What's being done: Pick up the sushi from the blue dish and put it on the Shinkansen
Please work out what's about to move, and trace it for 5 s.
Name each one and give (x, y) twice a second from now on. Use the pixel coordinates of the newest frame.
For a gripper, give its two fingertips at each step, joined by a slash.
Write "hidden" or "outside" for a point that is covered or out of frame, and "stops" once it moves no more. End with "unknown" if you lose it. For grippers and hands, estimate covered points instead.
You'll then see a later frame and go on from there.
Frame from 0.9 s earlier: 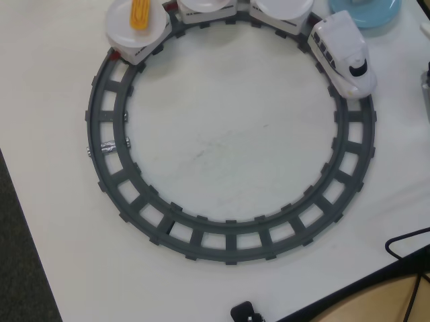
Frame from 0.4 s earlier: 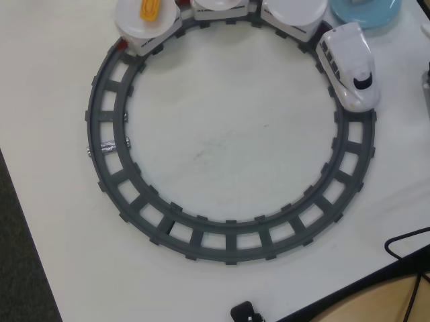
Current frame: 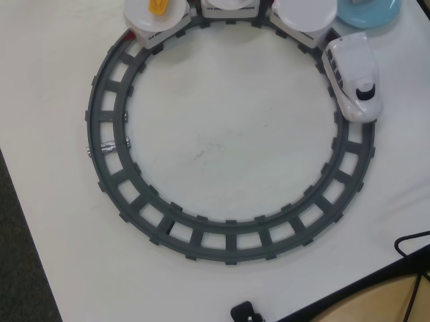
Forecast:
white Shinkansen toy locomotive: (353, 78) (357, 92) (360, 105) (361, 119) (360, 133) (358, 146) (353, 158) (348, 171) (341, 183) (337, 188) (329, 198)
train car with white plate: (305, 13) (317, 21) (327, 30) (336, 39) (345, 49) (352, 60) (357, 72) (362, 85) (365, 98) (366, 105) (366, 116)
train car with white plate: (230, 0) (244, 0) (257, 0) (271, 0) (284, 2) (295, 7) (307, 14) (318, 22) (329, 30) (333, 35) (341, 44)
train car with white plate: (157, 11) (169, 5) (182, 1) (195, 0) (208, 0) (221, 0) (234, 0) (247, 0) (261, 0) (267, 0) (278, 2)
yellow egg sushi: (160, 0) (169, 0) (182, 0) hidden hidden hidden hidden hidden hidden hidden hidden
red and white octopus sushi: hidden hidden hidden (287, 0) (296, 0) (307, 3) (317, 10) (328, 18) (337, 28) (342, 29) (348, 41)

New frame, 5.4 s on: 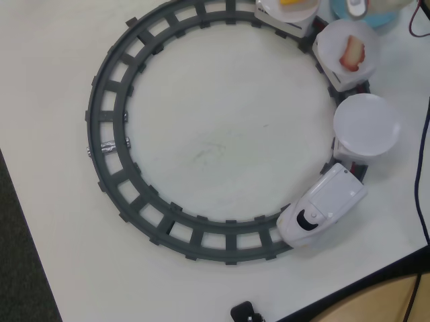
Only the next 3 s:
orange salmon sushi: hidden (325, 91) (361, 140) (375, 174) (365, 186) (341, 201) (329, 207)
white Shinkansen toy locomotive: (321, 206) (308, 215) (296, 223) (281, 230) (267, 234) (251, 237) (235, 240)
train car with white plate: (365, 127) (362, 142) (357, 155) (351, 168) (343, 182) (333, 193) (322, 203)
train car with white plate: (347, 52) (355, 66) (359, 76) (363, 90) (366, 103) (366, 117) (365, 131)
train car with white plate: (288, 3) (300, 10) (312, 17) (323, 25) (333, 34) (343, 44) (350, 56)
yellow egg sushi: (296, 0) (310, 1) (321, 9) (332, 19) (341, 30) (350, 42) (357, 53)
red and white octopus sushi: (353, 54) hidden (361, 79) (364, 93) (365, 107) (364, 121) (362, 135)
white robot gripper: outside (315, 89)/(331, 95) (352, 140)/(369, 140) (364, 176)/(382, 172) (353, 189)/(372, 185) (333, 204)/(350, 199) (312, 212)/(339, 201)

